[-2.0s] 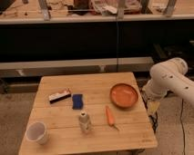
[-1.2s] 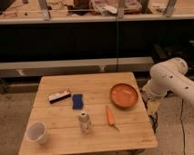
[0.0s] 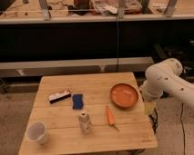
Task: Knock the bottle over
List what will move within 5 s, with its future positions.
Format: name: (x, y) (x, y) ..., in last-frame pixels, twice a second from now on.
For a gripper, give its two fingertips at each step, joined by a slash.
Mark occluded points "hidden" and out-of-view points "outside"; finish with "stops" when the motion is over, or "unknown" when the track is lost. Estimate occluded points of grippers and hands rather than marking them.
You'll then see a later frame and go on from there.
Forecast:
robot's right gripper: (146, 111)/(140, 89) (144, 111)/(138, 89) (142, 111)/(135, 89) (139, 112)/(131, 90) (135, 112)/(126, 90) (132, 114)/(122, 92) (129, 114)/(119, 93) (127, 115)/(117, 93) (125, 115)/(115, 93) (123, 115)/(112, 94) (121, 115)/(110, 94)

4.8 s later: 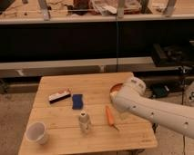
small white bottle: (85, 122) (85, 122) (85, 122) (85, 122) (85, 122) (85, 122) (85, 122) (85, 122) (84, 123) (81, 124) (77, 126)
robot's right gripper: (122, 115)/(111, 94) (120, 116)/(109, 95) (118, 116)/(106, 95) (115, 116)/(103, 96) (112, 117)/(100, 96) (109, 118)/(97, 98) (105, 117)/(95, 101) (96, 115)/(89, 105) (89, 111)/(88, 110) (84, 111)/(83, 110) (79, 112)/(78, 111)

